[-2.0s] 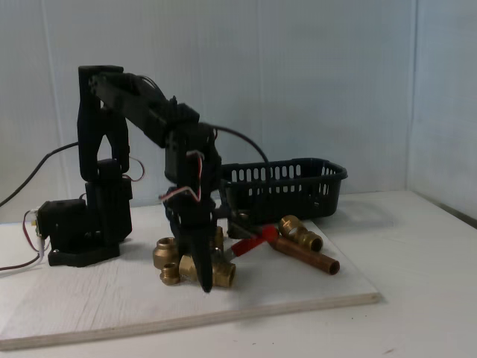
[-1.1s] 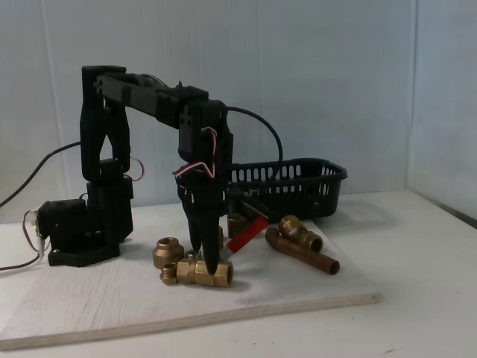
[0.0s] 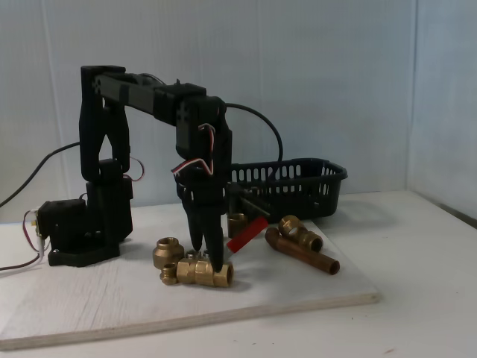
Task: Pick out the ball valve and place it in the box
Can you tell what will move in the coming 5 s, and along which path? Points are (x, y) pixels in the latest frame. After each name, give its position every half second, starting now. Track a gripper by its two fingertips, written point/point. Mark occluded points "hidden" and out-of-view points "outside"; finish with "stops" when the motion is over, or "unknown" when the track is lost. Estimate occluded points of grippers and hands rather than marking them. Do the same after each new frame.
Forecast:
gripper: (197, 249)/(206, 273) (200, 247)/(218, 269) (207, 246)/(228, 267) (202, 250)/(215, 273) (200, 251)/(208, 275) (204, 250)/(210, 269) (204, 250)/(210, 265) (198, 252)/(204, 272) (199, 259)/(207, 278) (196, 259)/(205, 284) (190, 261)/(199, 288)

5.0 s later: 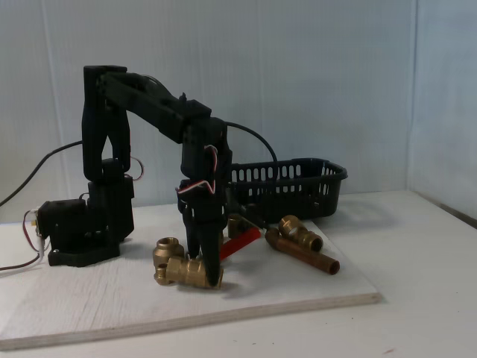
brass ball valve with red handle: (206, 264) (206, 263) (206, 263) (206, 263) (206, 263) (206, 263) (204, 261) (200, 256) (208, 240) (224, 221) (241, 196)
small threaded brass fitting: (164, 274) (162, 274) (162, 274) (162, 274) (162, 274) (162, 274) (160, 274) (155, 273) stops
gripper: (190, 261)/(199, 288) (189, 263)/(195, 282) (189, 263)/(193, 278) (189, 263)/(193, 278) (189, 263)/(193, 278) (189, 263)/(193, 278) (190, 262)/(194, 276) (184, 254)/(188, 269) (193, 235)/(198, 249) (205, 225)/(215, 237) (225, 204)/(239, 211)

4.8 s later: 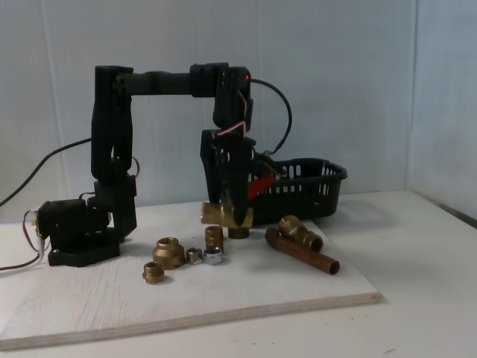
brass ball valve with red handle: (235, 207) (250, 178) (231, 161) (220, 150) (234, 162) (249, 173) (260, 183) (260, 183) (261, 187) (262, 193) (262, 198)
gripper: (215, 211)/(227, 220) (233, 187)/(250, 191) (219, 163)/(237, 162) (210, 157)/(229, 155) (233, 165)/(251, 164) (249, 181)/(268, 182) (248, 188)/(267, 190) (247, 189)/(266, 191) (247, 189)/(267, 192) (248, 188)/(278, 191) (248, 186)/(287, 190)

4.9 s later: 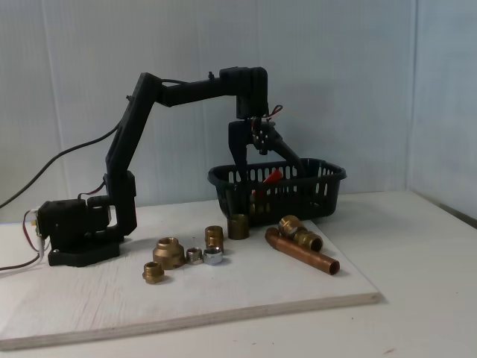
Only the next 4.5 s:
gripper: (248, 186)/(287, 190) (255, 170)/(295, 169) (233, 149)/(266, 144) (207, 145)/(210, 144) (182, 162)/(183, 162) (198, 204)/(198, 204) (206, 203)/(206, 203) (213, 210)/(214, 210) (210, 213)/(210, 213) (190, 230)/(190, 230)

